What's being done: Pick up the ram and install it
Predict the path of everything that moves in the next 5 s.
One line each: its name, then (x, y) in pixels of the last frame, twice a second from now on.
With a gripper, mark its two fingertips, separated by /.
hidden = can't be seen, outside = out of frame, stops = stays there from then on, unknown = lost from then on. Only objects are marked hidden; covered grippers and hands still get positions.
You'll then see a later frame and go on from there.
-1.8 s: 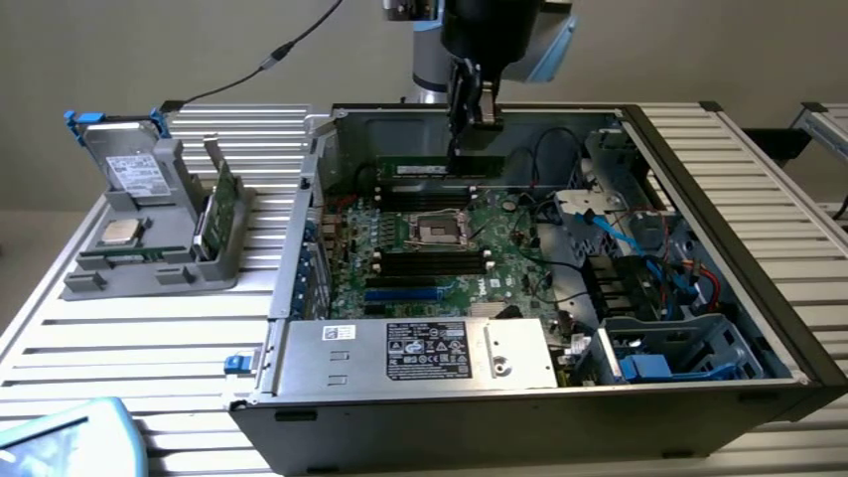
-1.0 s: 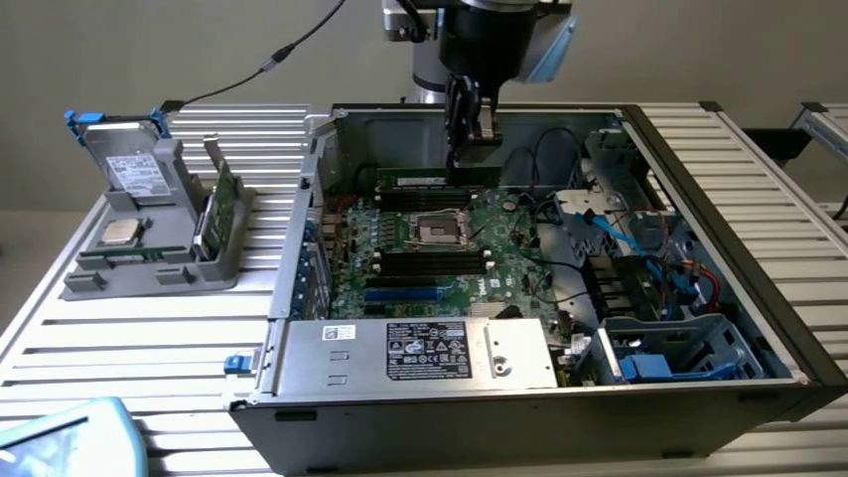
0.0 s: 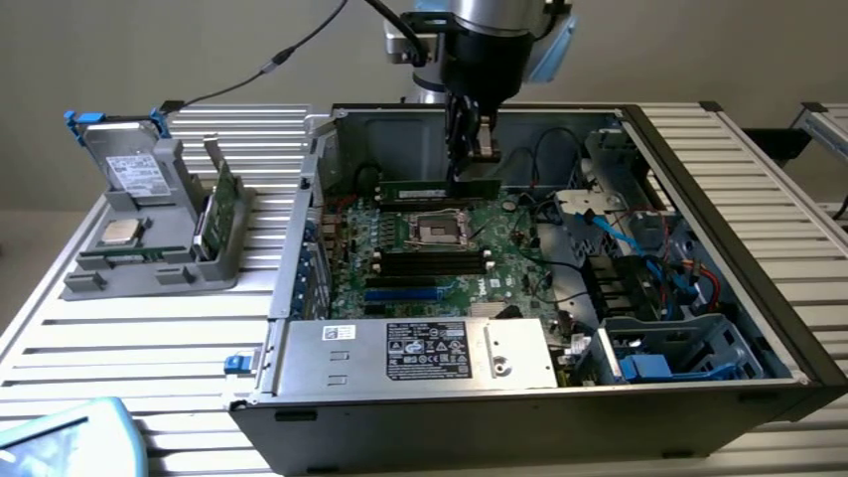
green RAM stick: (440, 191) (442, 197) (443, 202) (442, 207) (441, 213) (439, 217) (436, 225) (434, 230) (433, 235) (433, 240) (433, 245)
gripper: (455, 190)/(456, 192) (459, 196)/(460, 198) (458, 201)/(459, 204) (458, 207)/(458, 209) (456, 213)/(457, 215) (454, 218)/(455, 220) (451, 225)/(451, 227) (447, 230)/(448, 232) (446, 235)/(447, 237) (446, 240)/(446, 242) (445, 245)/(445, 247)

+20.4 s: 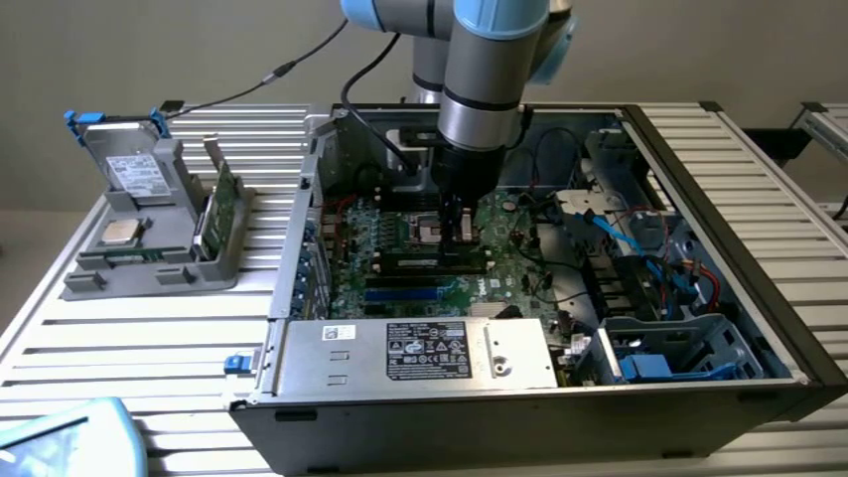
gripper: (444, 261)/(445, 263) (444, 261)/(445, 263) (443, 257)/(445, 266) (442, 251)/(446, 271) (443, 244)/(448, 267) (444, 238)/(449, 261) (445, 233)/(450, 256) stops

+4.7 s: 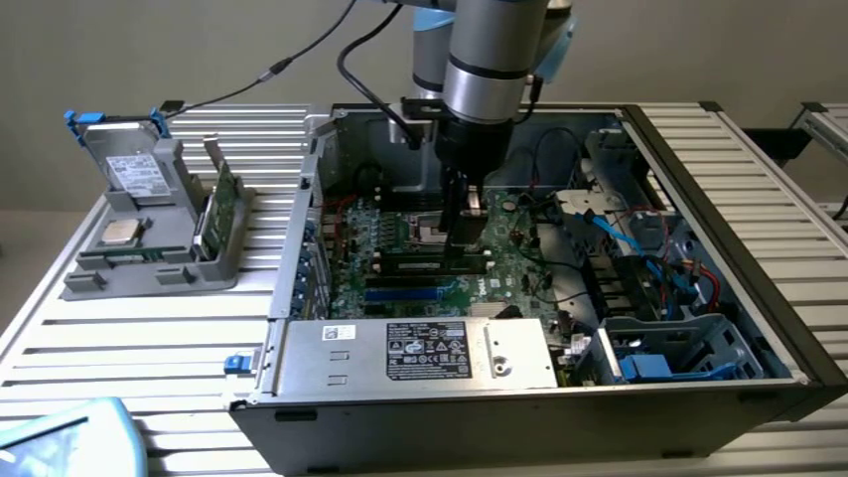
gripper: (447, 231)/(452, 255) (448, 233)/(453, 253) (451, 239)/(452, 245) (455, 240)/(455, 240) (458, 240)/(458, 240) (459, 243)/(459, 243) (459, 245)/(459, 245) (459, 246)/(459, 246) stops

